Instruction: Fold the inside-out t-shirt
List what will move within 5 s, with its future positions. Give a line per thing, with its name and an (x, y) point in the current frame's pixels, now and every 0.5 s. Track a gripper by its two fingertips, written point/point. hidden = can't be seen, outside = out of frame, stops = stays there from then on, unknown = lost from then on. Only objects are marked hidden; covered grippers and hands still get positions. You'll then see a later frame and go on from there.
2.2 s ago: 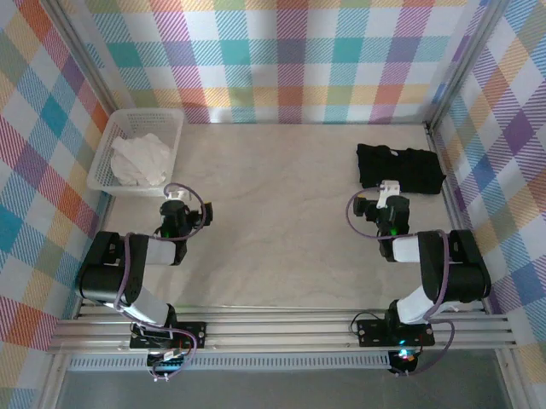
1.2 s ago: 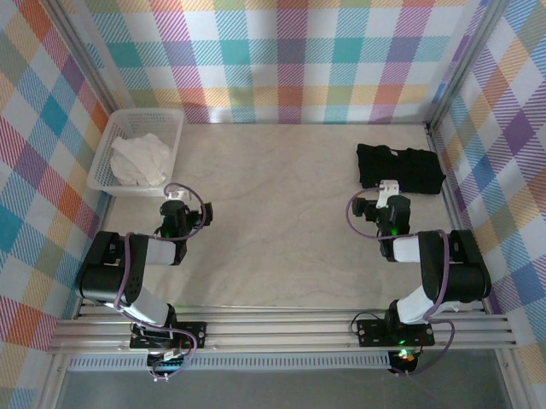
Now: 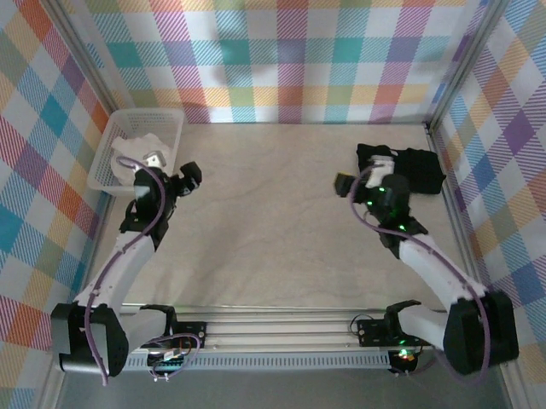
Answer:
white t-shirt: (141, 160) (141, 160) (142, 159) (130, 111) (169, 119) (242, 172) (286, 204) (286, 204) (284, 194) (285, 184) (292, 195)
robot's left gripper: (164, 178)/(190, 166) (124, 162)/(147, 144) (136, 163)/(149, 156) (134, 132)/(136, 131) (162, 73)/(164, 73) (268, 173)/(269, 173) (228, 162)/(244, 157) (251, 220)/(267, 218) (254, 199)/(255, 199) (175, 122)/(176, 122) (216, 152)/(216, 152)
robot's right gripper: (341, 174)/(366, 175) (312, 185)/(337, 184) (313, 188)/(339, 187) (322, 184)/(348, 183) (332, 172)/(363, 170) (338, 183)/(370, 181) (318, 209)/(342, 208) (300, 219)/(313, 219) (316, 176)/(316, 175) (372, 111)/(373, 111) (334, 90)/(337, 89)

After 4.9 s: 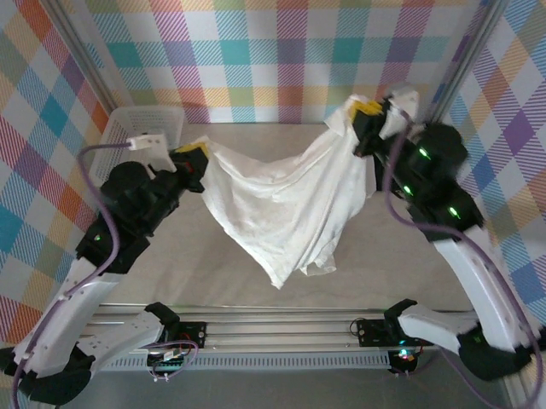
white t-shirt: (293, 193) (287, 201) (284, 203) (281, 200) (273, 191) (255, 174) (251, 200) (247, 226) (244, 237) stops
robot's left gripper: (204, 145)/(204, 145) (222, 178)/(223, 178) (221, 184)/(221, 184) (218, 184)/(219, 184) (199, 173)/(199, 173) (142, 103)/(143, 103) (207, 109)/(207, 109) (232, 140)/(232, 140) (235, 143)/(235, 143) stops
robot's right gripper: (356, 104)/(357, 104) (299, 167)/(320, 162) (307, 266)/(326, 262) (306, 254)/(309, 254) (337, 170)/(338, 170) (379, 107)/(380, 106) (339, 166)/(340, 165) (315, 228)/(330, 219) (258, 231)/(269, 212) (246, 215)/(251, 207) (257, 206)/(260, 202)

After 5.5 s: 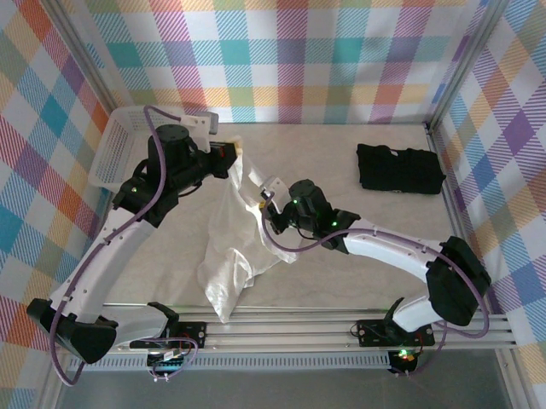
white t-shirt: (244, 238) (248, 241) (250, 243) (250, 243) (250, 244) (250, 243) (252, 239) (259, 225) (271, 205) (280, 188) (281, 181)
robot's left gripper: (233, 145)/(234, 145) (243, 151)/(243, 151) (226, 180)/(244, 179) (262, 206)/(270, 208) (270, 205)/(276, 207) (275, 202)/(277, 202) (261, 188)/(262, 188) (211, 157)/(211, 157) (96, 85)/(96, 84) (156, 113)/(156, 113) (135, 11)/(135, 11)
robot's right gripper: (262, 205)/(262, 204) (284, 198)/(284, 197) (289, 193)/(289, 193) (285, 192)/(285, 192) (285, 191)/(285, 191) (285, 191)/(285, 191) (299, 186)/(299, 186) (342, 146)/(343, 146) (431, 94)/(432, 94) (378, 114)/(379, 114) (383, 10)/(384, 10)

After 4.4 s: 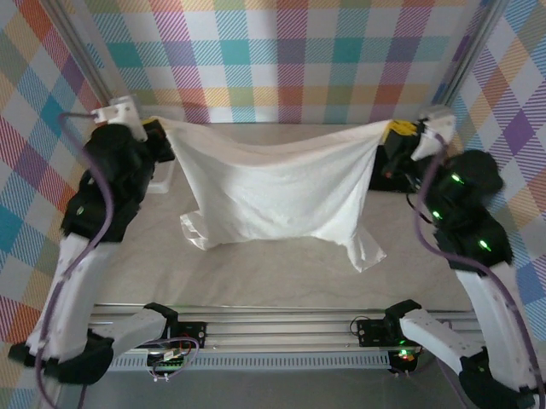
white t-shirt: (280, 189) (280, 183) (281, 176) (282, 178) (282, 193) (282, 196) (282, 196) (280, 196) (279, 195) (280, 195) (284, 197)
robot's left gripper: (152, 121)/(153, 121) (149, 36)/(149, 36) (154, 92)/(154, 91) (222, 254)/(222, 254) (225, 252)/(243, 255) (290, 233)/(305, 247) (302, 242)/(305, 245) (301, 220)/(301, 220) (296, 208)/(296, 208) (291, 206)/(292, 207) (298, 209)/(298, 209)
robot's right gripper: (391, 122)/(392, 122) (372, 37)/(373, 37) (388, 77)/(389, 77) (367, 213)/(367, 213) (360, 219)/(360, 219) (362, 211)/(362, 211) (363, 211)/(364, 211) (353, 212)/(374, 211) (292, 256)/(301, 244) (276, 224)/(285, 215) (286, 205)/(295, 198)

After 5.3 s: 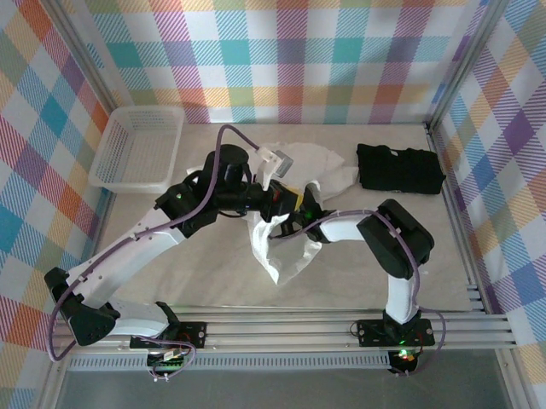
white t-shirt: (286, 199) (288, 196) (290, 194) (289, 194) (282, 197) (275, 199) (266, 195) (266, 189) (279, 195) (286, 212) (286, 213)
robot's left gripper: (302, 199)/(302, 200) (302, 199)/(302, 200) (293, 195)/(293, 195) (269, 167)/(269, 167) (223, 142)/(224, 142) (210, 143)/(211, 143) (218, 161)/(219, 161) (204, 147)/(205, 147) (189, 193)/(197, 188) (236, 203)/(255, 202) (270, 188)/(270, 188)
robot's right gripper: (281, 202)/(291, 194) (278, 197)/(288, 186) (277, 186)/(290, 171) (276, 184)/(281, 178) (282, 198)/(283, 198) (279, 207)/(280, 206) (274, 166)/(274, 165) (261, 181)/(261, 180) (293, 156)/(294, 156) (290, 168)/(291, 168) (299, 160)/(300, 159)

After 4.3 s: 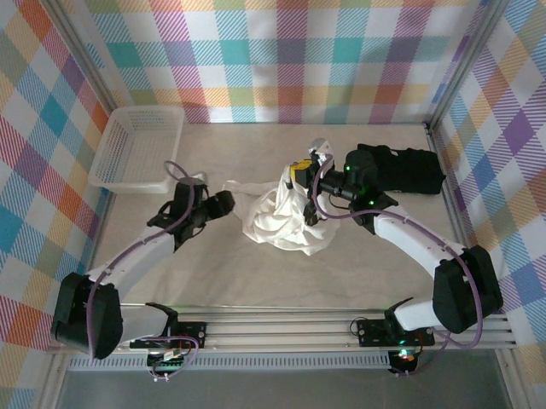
white t-shirt: (287, 211) (286, 213) (285, 214) (288, 212) (294, 204) (301, 196) (307, 183) (301, 197) (294, 208) (290, 181) (288, 161)
robot's left gripper: (209, 204)/(228, 198) (260, 193)/(274, 192) (223, 160)/(223, 160) (210, 192)/(217, 188) (243, 207)/(261, 212) (263, 202)/(264, 202) (244, 128)/(244, 128) (244, 143)/(244, 143) (252, 148)/(252, 148) (254, 150)/(254, 150) (202, 111)/(202, 111)
robot's right gripper: (291, 168)/(291, 167) (291, 168)/(291, 167) (328, 143)/(329, 142) (313, 192)/(313, 192) (312, 195)/(312, 194) (313, 193)/(313, 192) (345, 130)/(346, 129) (328, 141)/(329, 140) (314, 181)/(327, 172) (285, 207)/(286, 206) (327, 113)/(327, 112)

